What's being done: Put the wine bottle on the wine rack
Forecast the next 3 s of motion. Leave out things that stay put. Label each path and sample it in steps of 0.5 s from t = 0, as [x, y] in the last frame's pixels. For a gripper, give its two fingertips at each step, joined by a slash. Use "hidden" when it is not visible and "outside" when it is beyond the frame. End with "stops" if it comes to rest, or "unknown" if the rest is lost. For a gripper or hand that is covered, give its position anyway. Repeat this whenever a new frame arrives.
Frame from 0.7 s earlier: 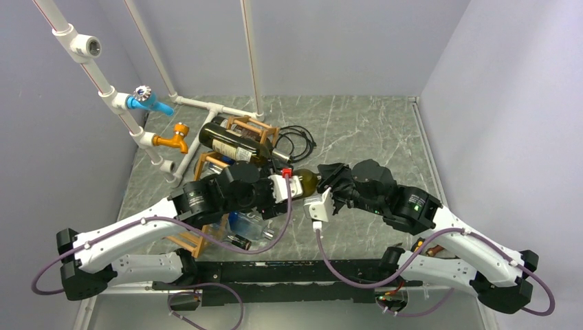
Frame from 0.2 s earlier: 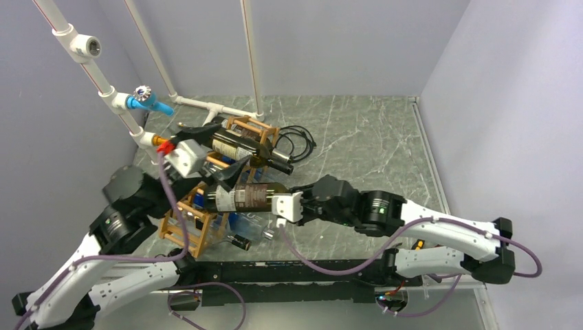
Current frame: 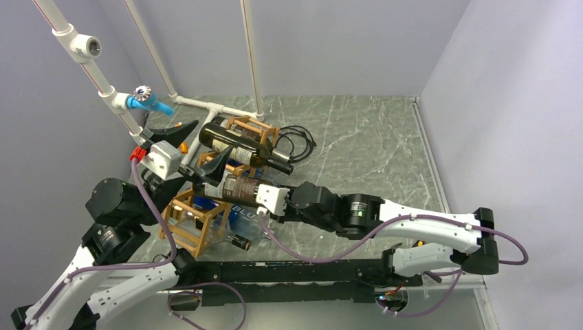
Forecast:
dark wine bottle with brown label: [241, 191] [225, 190] [213, 190] stops
robot's left gripper: [199, 121]/[232, 144] [203, 120]/[236, 141] [205, 120]/[238, 140] [203, 120]/[236, 140] [197, 121]/[231, 139] [176, 122]/[211, 138] [128, 130]/[161, 143]
robot's right gripper: [280, 201]/[282, 191] [256, 202]/[260, 193] [248, 204]/[252, 195] [243, 207]/[250, 192] [242, 210]/[260, 182] [295, 154]/[328, 138] [358, 120]/[396, 115]

